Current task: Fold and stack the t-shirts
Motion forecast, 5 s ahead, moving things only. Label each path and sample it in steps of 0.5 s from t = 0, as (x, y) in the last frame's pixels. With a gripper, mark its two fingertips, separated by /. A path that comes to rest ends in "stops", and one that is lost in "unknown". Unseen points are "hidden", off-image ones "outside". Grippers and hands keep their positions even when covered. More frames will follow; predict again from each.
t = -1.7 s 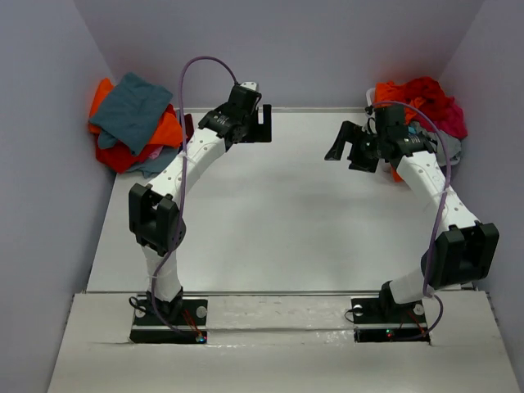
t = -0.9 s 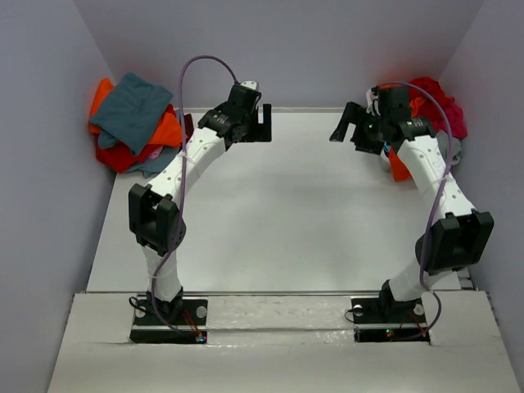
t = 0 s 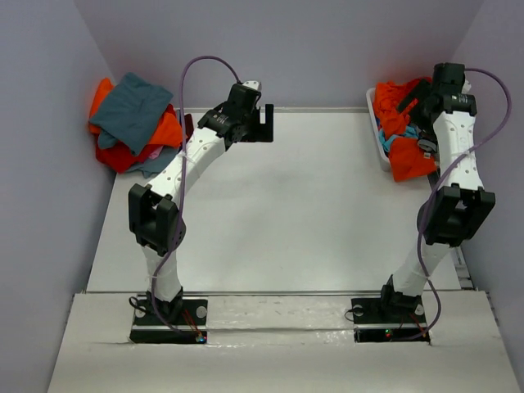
orange t-shirt: (411, 159) (411, 159) (411, 159) (411, 159) (412, 158) (409, 152) (406, 146) (405, 145) (399, 154) (401, 148) (412, 132)
robot's left gripper: (244, 135)/(270, 136) (252, 135)/(277, 136) (251, 135)/(276, 135) (251, 135)/(276, 135) (251, 135)/(277, 135) (252, 140)/(277, 139) (261, 143)/(287, 144) (260, 146)/(286, 148) (258, 147)/(284, 148) (257, 151)/(283, 153) (258, 151)/(283, 153)
robot's right gripper: (402, 113)/(424, 131) (393, 144)/(413, 161) (395, 149)/(412, 163) (395, 156)/(409, 167) (408, 157)/(408, 157) (412, 142)/(412, 142) (417, 117)/(417, 117) (430, 111)/(430, 111) (399, 139)/(399, 139) (416, 124)/(416, 124) (427, 118)/(427, 118)

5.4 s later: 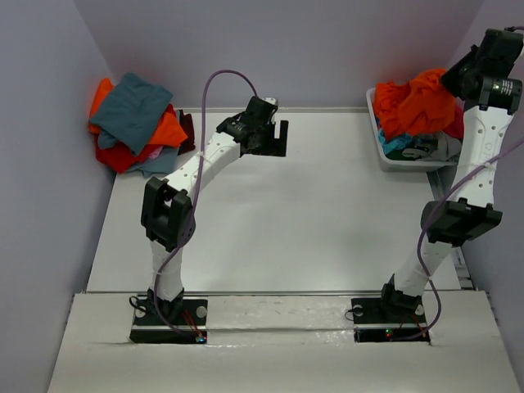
orange t-shirt: (427, 105) (406, 137) stops
robot's right gripper: (445, 78)/(445, 78) (408, 124)/(412, 127) (398, 121)/(416, 138) (404, 121)/(423, 138) (399, 146)/(408, 154) (399, 141)/(408, 150) (400, 143)/(407, 149) (399, 146)/(406, 152) (400, 148)/(406, 154) (402, 142)/(417, 155) (405, 145)/(417, 155)

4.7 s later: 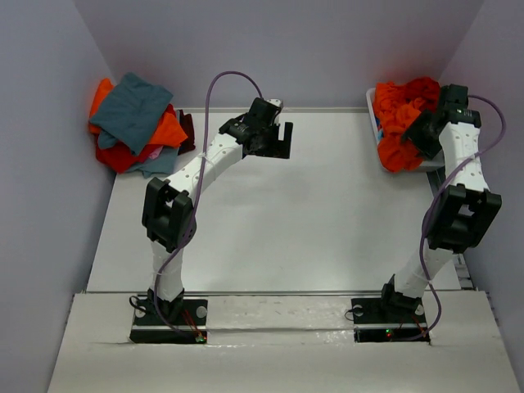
orange t-shirt: (404, 139) (404, 139) (404, 139) (404, 138) (402, 137) (406, 136) (409, 137) (427, 131) (409, 166) (382, 176) (350, 171)
robot's right gripper: (405, 144)/(418, 155) (406, 147)/(417, 156) (411, 147)/(415, 150) (406, 147)/(406, 147) (408, 132)/(408, 132) (421, 108)/(421, 108) (438, 83)/(438, 83) (476, 51)/(476, 51) (402, 127)/(402, 127) (402, 116)/(402, 116) (322, 116)/(322, 116)

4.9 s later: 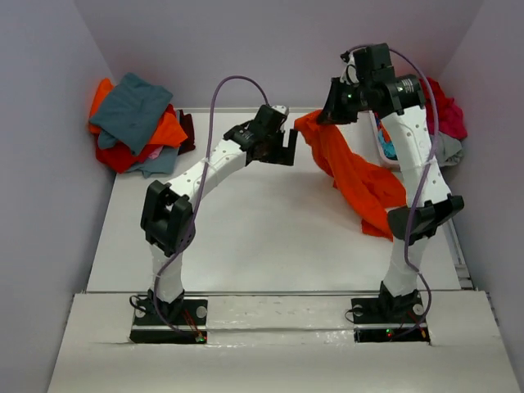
orange t-shirt: (358, 176) (313, 150) (316, 164) (310, 163) (288, 174) (286, 178) (285, 182) stops
robot's left gripper: (265, 156)/(291, 160) (232, 117)/(263, 115) (212, 101)/(245, 95) (211, 108)/(244, 103) (213, 111)/(246, 105) (216, 119)/(248, 114) (230, 178)/(258, 175) (237, 190)/(264, 189) (236, 199)/(262, 197) (240, 203)/(263, 202) (247, 211)/(268, 210)
robot's right gripper: (321, 119)/(321, 119) (356, 88)/(356, 88) (317, 100)/(317, 100) (300, 99)/(300, 99) (286, 117)/(302, 116) (290, 154)/(317, 154) (297, 199)/(314, 201) (283, 216)/(296, 216) (281, 219)/(293, 219) stops

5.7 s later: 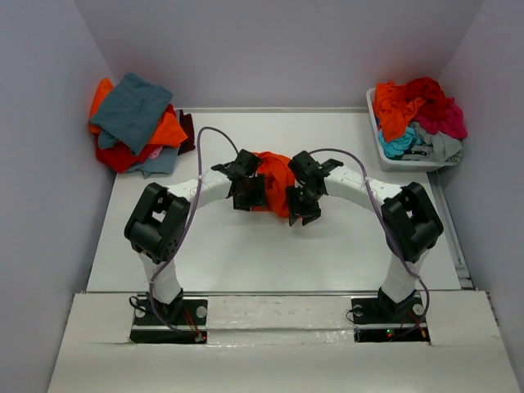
orange t-shirt: (284, 185) (284, 185) (284, 185) (284, 185) (283, 182) (282, 178) (282, 173) (275, 169) (269, 165) (264, 160) (264, 153)
robot's left gripper: (250, 208)/(265, 207) (249, 207)/(262, 205) (252, 206)/(258, 205) (252, 207)/(256, 206) (253, 206)/(256, 206) (253, 206)/(253, 206) (248, 184)/(248, 184) (232, 150)/(232, 150) (202, 140)/(202, 140) (185, 132)/(185, 132) (174, 116)/(174, 116)
robot's right gripper: (290, 225)/(301, 224) (291, 224)/(302, 224) (295, 220)/(305, 220) (299, 216)/(310, 215) (302, 212)/(304, 212) (301, 207)/(301, 207) (301, 175)/(301, 175) (317, 149)/(317, 149) (338, 144)/(338, 144) (356, 131)/(356, 131) (375, 119)/(375, 119)

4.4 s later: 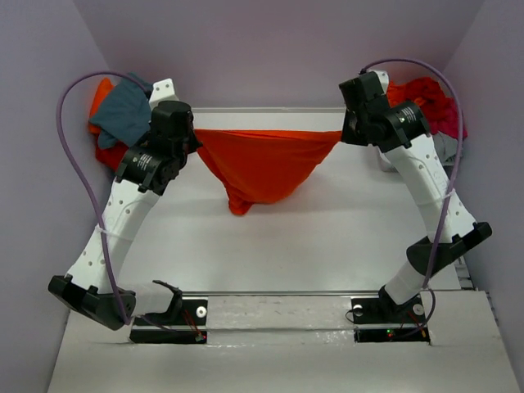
orange t-shirt: (264, 162) (264, 152) (265, 155) (254, 165) (269, 181) (285, 189) (292, 198) (296, 203) (293, 205) stops
robot's left gripper: (186, 134)/(186, 134) (176, 117)/(176, 117) (158, 108)/(158, 108) (148, 107)/(148, 107) (212, 105)/(212, 105) (294, 120)/(294, 120) (318, 149)/(318, 149) (315, 148)/(315, 148) (285, 142)/(312, 150) (238, 143)/(265, 142) (221, 162)/(249, 160)
robot's right gripper: (355, 133)/(355, 133) (372, 121)/(372, 121) (376, 111)/(376, 111) (363, 114)/(363, 114) (358, 134)/(358, 134) (357, 149)/(357, 149) (346, 152)/(360, 152) (335, 151)/(364, 152) (330, 152)/(357, 153) (308, 162)/(331, 161) (299, 145)/(317, 147)

